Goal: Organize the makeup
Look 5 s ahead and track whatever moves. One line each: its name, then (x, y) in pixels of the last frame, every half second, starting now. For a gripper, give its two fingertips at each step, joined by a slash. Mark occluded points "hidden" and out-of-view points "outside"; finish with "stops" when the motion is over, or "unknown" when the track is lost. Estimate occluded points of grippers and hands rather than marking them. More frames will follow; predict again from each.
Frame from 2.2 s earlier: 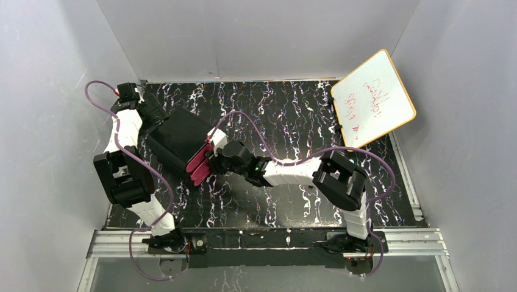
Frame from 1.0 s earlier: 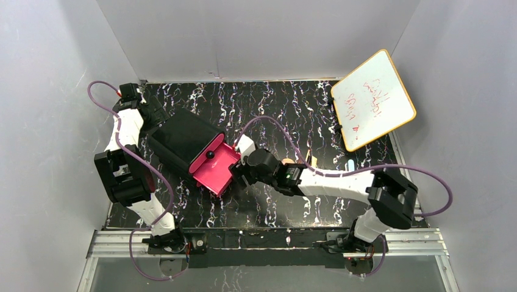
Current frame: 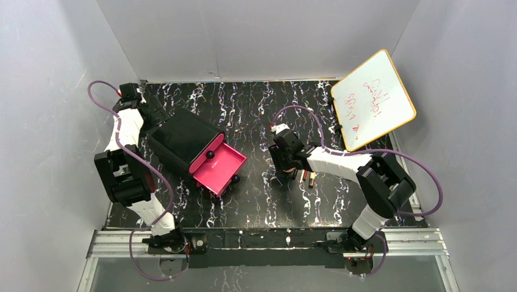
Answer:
round peach powder puff: (287, 165) hidden hidden hidden (228, 169) (228, 170) (229, 170) (229, 170) (229, 170) (229, 170) hidden
beige makeup tube: (313, 171) (313, 171) (313, 171) (313, 171) (313, 171) (313, 171) (313, 171) (313, 171) (295, 167) (249, 156) (232, 176)
right gripper: (280, 171)/(293, 165) (265, 168)/(275, 163) (245, 163)/(253, 158) (231, 165)/(240, 160) (225, 170)/(236, 164) (293, 155)/(305, 156) (308, 171)/(318, 173) (310, 175)/(317, 177) (294, 174)/(299, 174) (252, 166)/(256, 162) (237, 183)/(241, 179)

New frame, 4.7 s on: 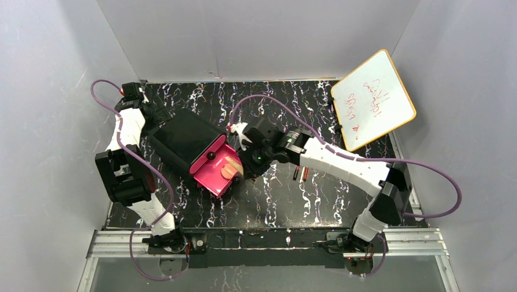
beige makeup tube: (240, 169) (226, 182) (222, 181) (219, 180) (217, 181) (217, 180) (216, 179) (216, 179) stops
right gripper: (246, 177)/(250, 173) (231, 187)/(235, 184) (227, 186)/(231, 183) (223, 184)/(227, 182) (218, 186)/(229, 182) (217, 182)/(233, 190) (217, 180)/(234, 189) (217, 178)/(235, 188) (215, 175)/(233, 186) (219, 174)/(237, 186) (225, 175)/(241, 185)

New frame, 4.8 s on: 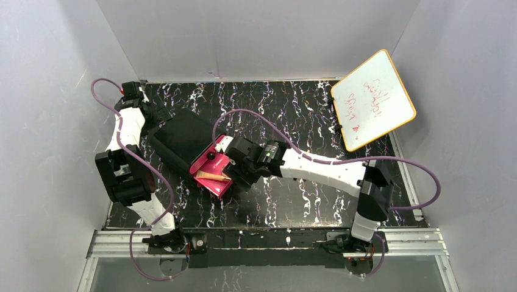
pink middle drawer: (219, 170) (213, 169) (208, 168) (203, 166) stops
pink bottom drawer: (203, 171) (203, 171) (203, 171) (203, 171) (203, 171) (203, 171) (203, 171) (203, 171) (208, 173) (218, 177) (221, 178)
right gripper: (227, 176)/(246, 188) (222, 174)/(232, 179) (216, 173)/(219, 170) (211, 172)/(208, 163) (211, 173)/(208, 165) (219, 178)/(215, 168) (219, 179)/(216, 169) (215, 177)/(213, 168) (219, 179)/(221, 174) (232, 192)/(236, 185) (242, 191)/(248, 183)

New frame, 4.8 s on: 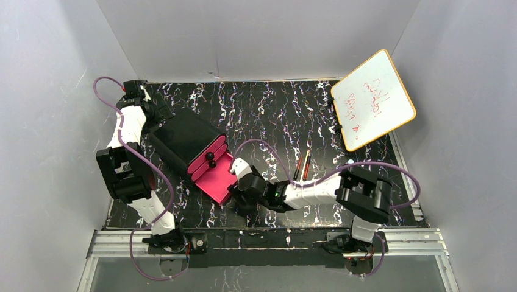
slim red lip gloss with black cap: (297, 168) (297, 168) (297, 168) (297, 168) (297, 168) (292, 167) (255, 160) (235, 170) (230, 178) stops
right gripper: (234, 196)/(240, 187) (258, 180)/(266, 175) (281, 164)/(291, 163) (293, 159)/(303, 161) (294, 164)/(301, 165) (289, 167)/(294, 168) (255, 163)/(259, 162) (236, 173)/(240, 171) (228, 178)/(232, 176) (227, 177)/(233, 174) (253, 163)/(262, 162)

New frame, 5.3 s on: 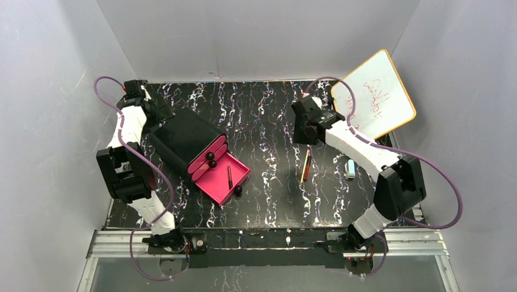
dark red lip gloss tube: (306, 169) (306, 169) (306, 169) (306, 169) (306, 169) (278, 136) (237, 154) (233, 170) (229, 176) (219, 179) (211, 182)
right gripper: (296, 143)/(308, 144) (303, 168)/(312, 169) (304, 170)/(312, 171) (304, 171)/(310, 172) (305, 171)/(309, 172) (277, 141)/(281, 142) (237, 165)/(241, 165) (232, 175)/(236, 175) (228, 178)/(232, 178) (222, 175)/(231, 176) (242, 147)/(251, 149)

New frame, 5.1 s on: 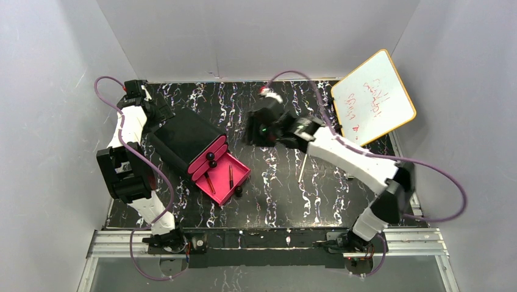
dark red lip gloss tube: (209, 182) (220, 178) (228, 176) stops
thin cream makeup pencil: (304, 165) (304, 165) (304, 165) (302, 165) (301, 165) (301, 165) (298, 166) (271, 167) (245, 168) (227, 173) (224, 176)
right gripper: (246, 142)/(255, 144) (283, 153)/(292, 156) (301, 170)/(308, 171) (299, 166)/(307, 168) (297, 164)/(305, 165) (298, 166)/(304, 168) (296, 166)/(301, 167) (270, 168)/(273, 167) (244, 169)/(246, 166) (225, 174)/(228, 172) (221, 178)/(226, 179)

